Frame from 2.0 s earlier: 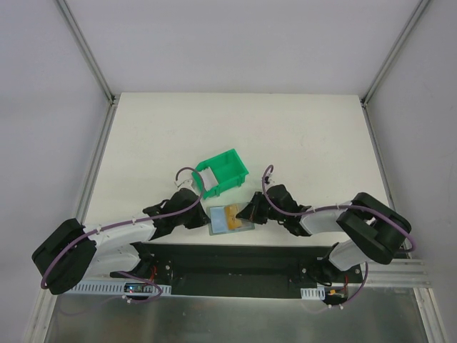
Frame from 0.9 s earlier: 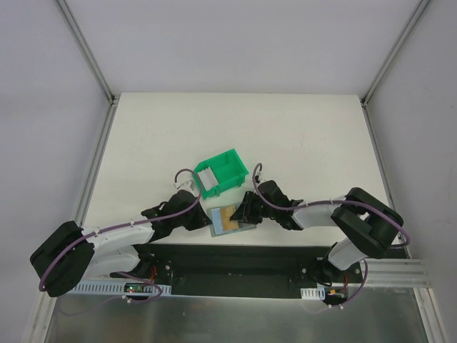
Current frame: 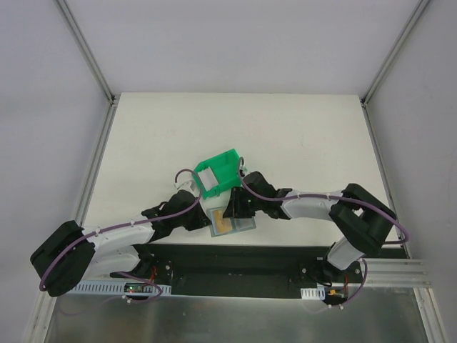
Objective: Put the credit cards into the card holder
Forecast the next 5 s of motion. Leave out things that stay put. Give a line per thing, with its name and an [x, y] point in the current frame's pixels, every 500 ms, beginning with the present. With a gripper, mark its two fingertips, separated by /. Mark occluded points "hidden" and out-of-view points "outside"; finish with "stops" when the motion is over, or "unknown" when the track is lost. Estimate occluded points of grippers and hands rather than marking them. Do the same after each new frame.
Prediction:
gold credit card: [222, 222] [223, 221] [225, 221] [227, 220] [229, 220] [233, 217] hidden [241, 217] stops
green plastic bin: [221, 174] [221, 174] [221, 174] [221, 174] [221, 174] [221, 174] [221, 174] [221, 174] [221, 174] [221, 174] [236, 176]
robot's right gripper: [223, 216]/[229, 216] [225, 216]/[233, 215] [219, 218]/[229, 215] [217, 222]/[227, 218] [219, 222]/[228, 218] [227, 217]/[236, 214] [238, 211]/[247, 208] [250, 208]/[260, 205] [230, 176]/[241, 174] [225, 171]/[235, 169] [239, 177]/[250, 176]

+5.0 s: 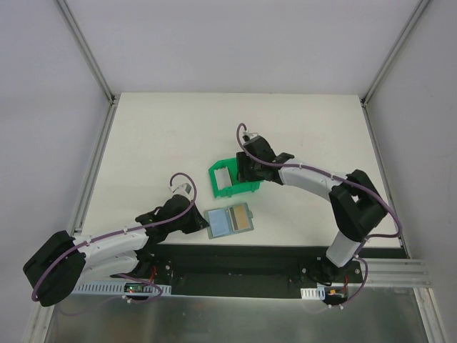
green plastic bin: [236, 176] [234, 176] [233, 177] [232, 177] [229, 177] [226, 177] [226, 177] [226, 177] [225, 177] [224, 176] [223, 174]
robot's right gripper: [239, 177]/[250, 176] [225, 170]/[237, 169] [220, 177]/[232, 176] [219, 175]/[227, 175] [221, 174]/[224, 174] [225, 172]/[226, 172] [226, 174]/[228, 174] [225, 175]/[227, 174] [227, 175]/[227, 175] [231, 161]/[231, 161] [246, 168]/[246, 168]

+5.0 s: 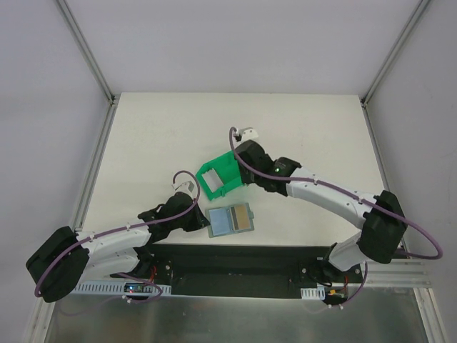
robot's right gripper: [246, 171]/[246, 171] [254, 175]/[254, 175] [251, 185]/[251, 185] [237, 215]/[237, 215] [233, 215]/[233, 215] [235, 215]/[235, 215] [236, 214]/[236, 214] [238, 213]/[238, 213] [237, 214]/[237, 214] [235, 215]/[235, 215] [237, 218]/[237, 218]

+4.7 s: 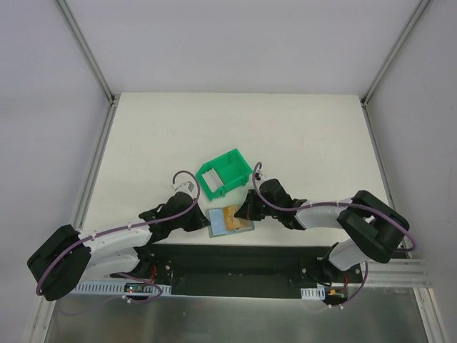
grey-green card holder: [230, 220] [231, 221] [231, 221] [231, 221] [231, 221] [231, 221] [230, 221] [230, 220] [230, 218] [226, 219] [220, 222]
gold credit card: [240, 217] [242, 219] [242, 219] [243, 219] [242, 219] [242, 219] [242, 218] [241, 218] [240, 217] [235, 220] [229, 224]
gold credit card: [232, 217] [233, 220] [229, 221] [228, 221] [223, 222] [220, 222] [220, 222] [219, 220] [220, 218] [217, 218] [211, 219]
robot's left gripper: [209, 222]/[209, 222] [210, 222]/[210, 222] [210, 222]/[210, 222] [210, 222]/[210, 222] [210, 222]/[210, 222] [210, 222]/[210, 222] [209, 222]/[209, 222] [208, 221]/[209, 221] [208, 220]/[208, 220] [210, 211]/[211, 212] [203, 216]/[204, 216]
robot's right gripper: [235, 215]/[235, 215] [236, 218]/[236, 218] [232, 219]/[232, 219] [231, 219]/[235, 220] [225, 223]/[229, 223] [223, 224]/[226, 223] [222, 219]/[229, 218] [242, 211]/[254, 210] [251, 216]/[259, 214] [247, 223]/[255, 216] [241, 224]/[246, 213]

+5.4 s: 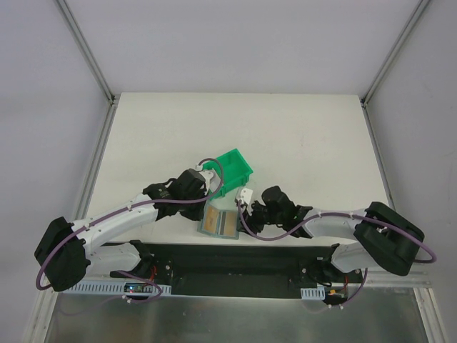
robot's left gripper: [203, 216]/[203, 216] [202, 216]/[202, 216] [198, 216]/[198, 216] [202, 212]/[203, 212] [205, 211]/[206, 211] [207, 211]/[208, 211] [208, 211]/[209, 211] [208, 211]/[209, 211] [215, 210]/[220, 210] [229, 223]/[233, 223] [210, 197]/[222, 197]
robot's right gripper: [237, 229]/[240, 218] [237, 225]/[237, 224] [233, 224]/[233, 224] [232, 222]/[232, 222] [231, 229]/[231, 225] [234, 206]/[238, 203] [233, 218]/[237, 215] [245, 224]/[249, 222] [248, 226]/[252, 225] [245, 221]/[249, 221] [243, 221]/[247, 220]

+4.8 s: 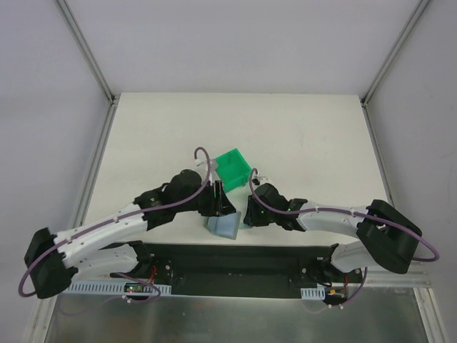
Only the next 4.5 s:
robot's left gripper: [227, 209]/[235, 209] [202, 218]/[212, 218] [223, 220]/[230, 219] [230, 226]/[233, 226] [228, 225]/[234, 225] [217, 218]/[227, 219] [212, 224]/[223, 225] [217, 225]/[225, 226] [219, 227]/[226, 227] [215, 224]/[226, 224]
robot's right gripper: [245, 221]/[249, 221] [242, 220]/[246, 220] [242, 220]/[246, 220] [247, 211]/[252, 211] [253, 222]/[255, 222] [246, 221]/[248, 221] [244, 222]/[245, 222] [239, 222]/[241, 222] [235, 223]/[236, 223] [234, 223]/[236, 223]

